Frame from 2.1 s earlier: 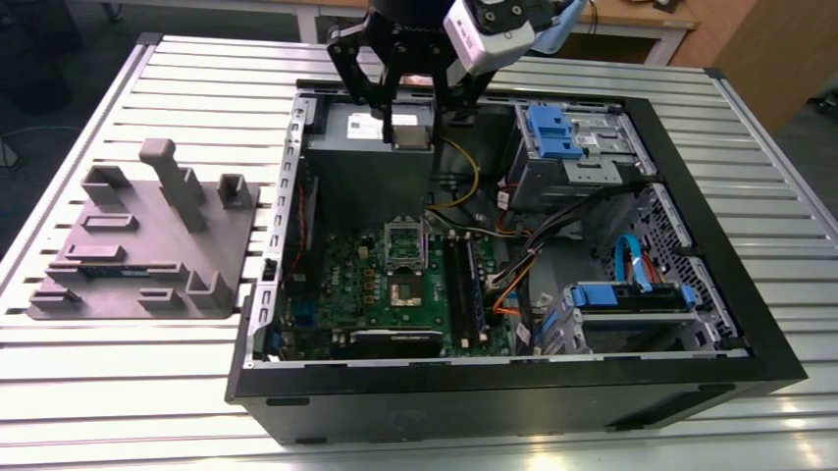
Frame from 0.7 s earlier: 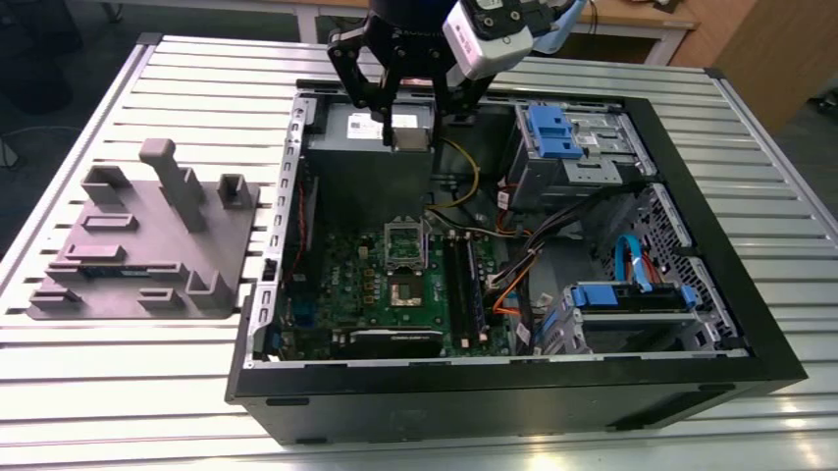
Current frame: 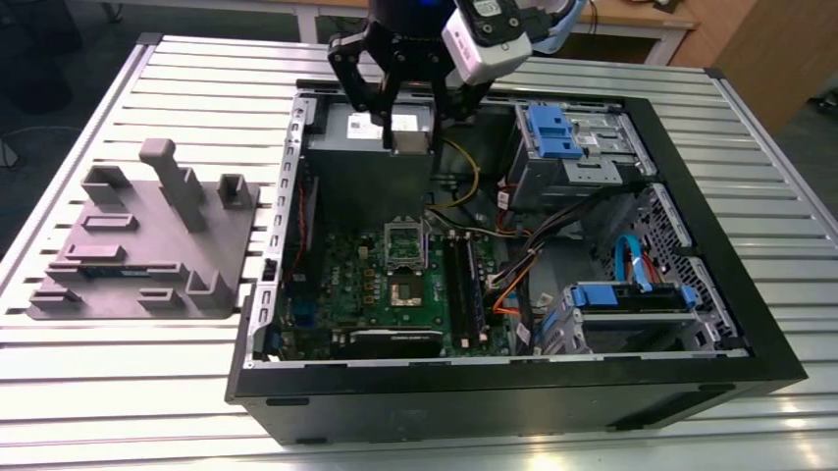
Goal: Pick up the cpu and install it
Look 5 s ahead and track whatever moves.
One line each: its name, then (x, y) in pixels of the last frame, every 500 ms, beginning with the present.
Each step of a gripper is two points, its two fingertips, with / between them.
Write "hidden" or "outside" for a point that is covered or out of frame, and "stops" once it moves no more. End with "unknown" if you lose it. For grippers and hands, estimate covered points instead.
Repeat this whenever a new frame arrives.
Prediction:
square silver CPU: (410, 143) (410, 148) (410, 155) (410, 163) (410, 176) (410, 187) (410, 195) (410, 201) (410, 206) stops
gripper: (432, 149)/(393, 150) (433, 154)/(393, 154) (433, 163)/(393, 163) (433, 170)/(393, 171) (433, 184)/(394, 184) (433, 195)/(394, 196) (433, 202)/(395, 202) (433, 208)/(395, 209) (432, 215)/(395, 215) stops

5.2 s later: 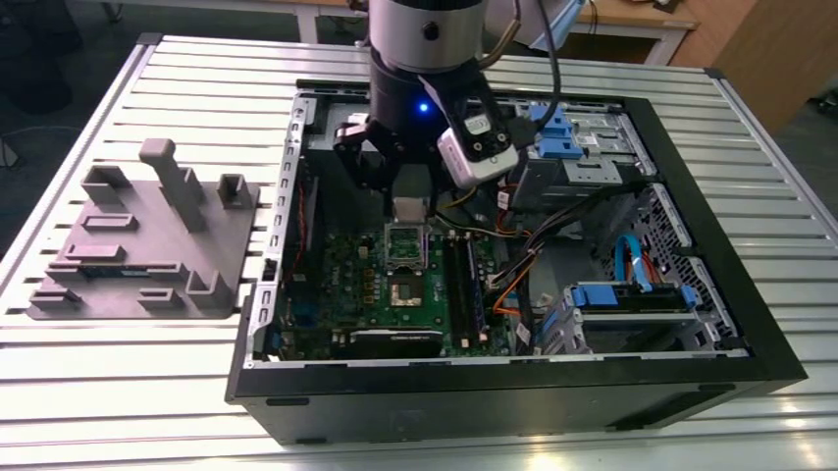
square silver CPU: (410, 209) (409, 213) (409, 217) (409, 221) (409, 224) (409, 226) (408, 232) (407, 238) (407, 244) stops
gripper: (432, 216)/(395, 217) (432, 221)/(395, 221) (431, 226)/(395, 227) (431, 230)/(395, 231) (431, 230)/(395, 231) (431, 233)/(395, 233) (431, 240)/(395, 241) (430, 245)/(395, 246) (429, 251)/(395, 252) stops

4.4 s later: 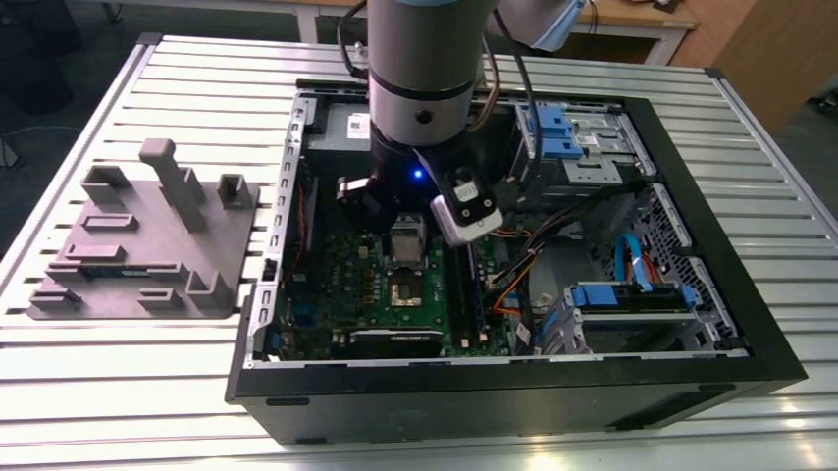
square silver CPU: (406, 249) (406, 249) (406, 250) (406, 251) (406, 255) (406, 262) (406, 269) (406, 274) (406, 277) stops
gripper: (429, 255)/(395, 256) (429, 256)/(395, 257) (429, 256)/(395, 257) (429, 256)/(395, 257) (429, 263)/(395, 264) (429, 271)/(395, 273) (429, 277)/(396, 278) (430, 281)/(398, 282) (430, 283)/(398, 284) stops

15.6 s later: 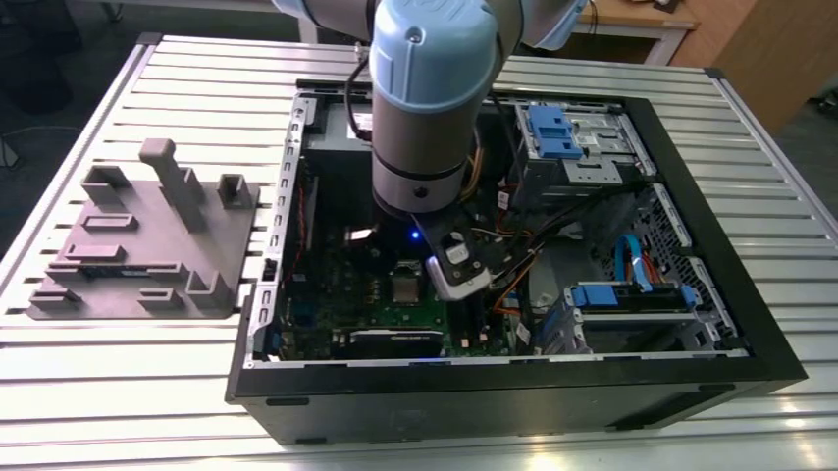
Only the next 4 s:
gripper: (429, 293)/(394, 294) (428, 290)/(394, 291) (418, 288)/(404, 288) (411, 285)/(411, 285) (411, 284)/(411, 284) (411, 284)/(411, 284) (411, 284)/(411, 284) (412, 281)/(412, 281) (412, 277)/(412, 277)

